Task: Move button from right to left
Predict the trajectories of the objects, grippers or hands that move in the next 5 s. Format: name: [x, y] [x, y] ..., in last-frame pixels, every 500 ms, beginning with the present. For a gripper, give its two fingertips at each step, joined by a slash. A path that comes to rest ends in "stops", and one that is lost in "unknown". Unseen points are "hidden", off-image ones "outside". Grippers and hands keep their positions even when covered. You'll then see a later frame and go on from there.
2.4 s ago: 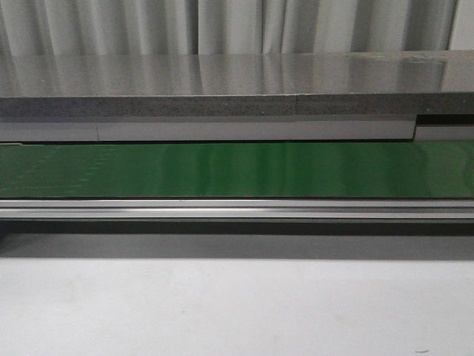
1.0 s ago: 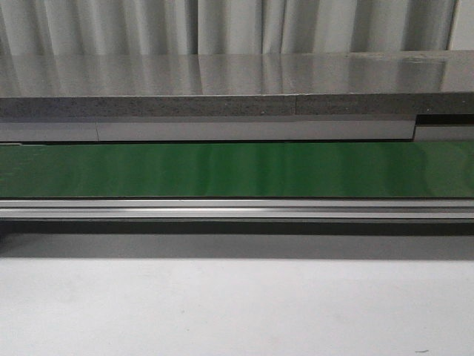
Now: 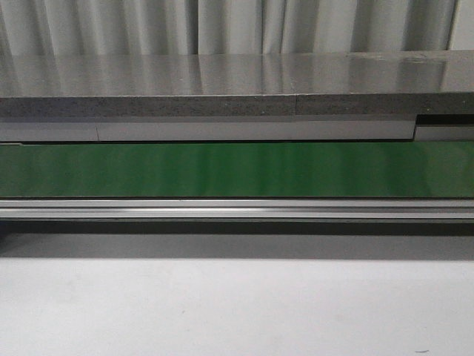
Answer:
black push button with orange cap: hidden hidden hidden [470, 156] [448, 157] [416, 157] [382, 157] [348, 158] [314, 158] [281, 158] [249, 158]

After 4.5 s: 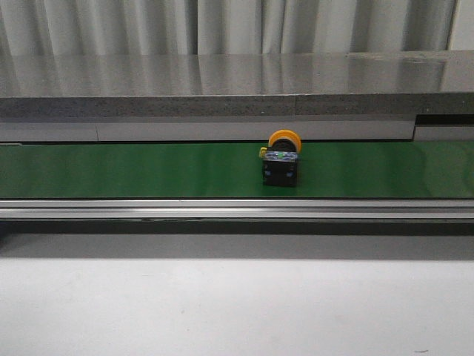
black push button with orange cap: [281, 158] [249, 158] [217, 159] [184, 159] [152, 159] [127, 161] [111, 148] [104, 127] hidden hidden hidden
black gripper: outside outside outside [38, 105]/[116, 105] [81, 126]/[158, 128] [95, 159]/[163, 166] [94, 158]/[141, 165] [90, 133]/[121, 139] outside outside outside

